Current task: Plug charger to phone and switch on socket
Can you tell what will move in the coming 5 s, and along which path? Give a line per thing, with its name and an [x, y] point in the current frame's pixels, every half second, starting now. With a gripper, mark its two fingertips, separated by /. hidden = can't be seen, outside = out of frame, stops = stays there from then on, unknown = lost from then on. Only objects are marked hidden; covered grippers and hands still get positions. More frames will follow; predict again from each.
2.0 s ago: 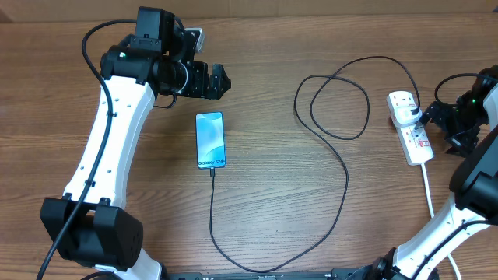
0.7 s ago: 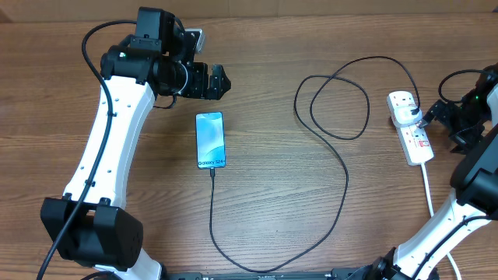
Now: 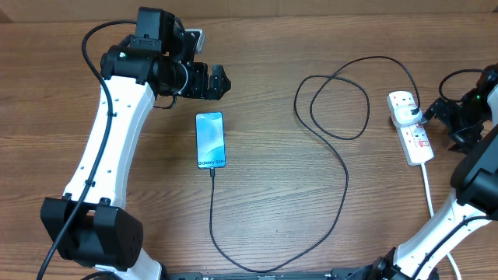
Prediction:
robot's right gripper: [422, 125]/[451, 149] [419, 125]/[449, 147] [419, 125]/[448, 148] [418, 126]/[448, 149] [418, 128]/[448, 150] [443, 104]/[475, 128] [442, 101]/[474, 127] [447, 74]/[484, 100] [405, 76]/[447, 95] [398, 76]/[441, 93] [398, 76]/[441, 93]

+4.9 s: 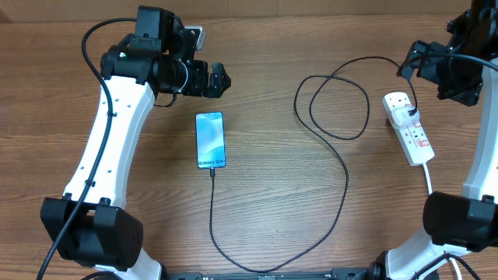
robot's left gripper: [189, 80]/[226, 82] [188, 80]/[226, 82] [169, 82]/[208, 86] [146, 68]/[195, 75] [128, 125]/[179, 133] [116, 153]/[165, 156] [129, 164]/[171, 164] stops

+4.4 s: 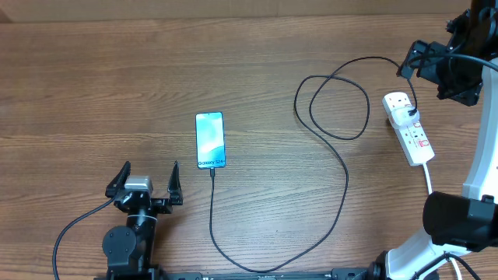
robot's right gripper: [398, 75]/[441, 93] [399, 74]/[441, 92] [396, 23]/[437, 38] [357, 75]/[397, 74] [357, 136]/[400, 131] [353, 159]/[394, 154] [356, 160]/[397, 156] stops

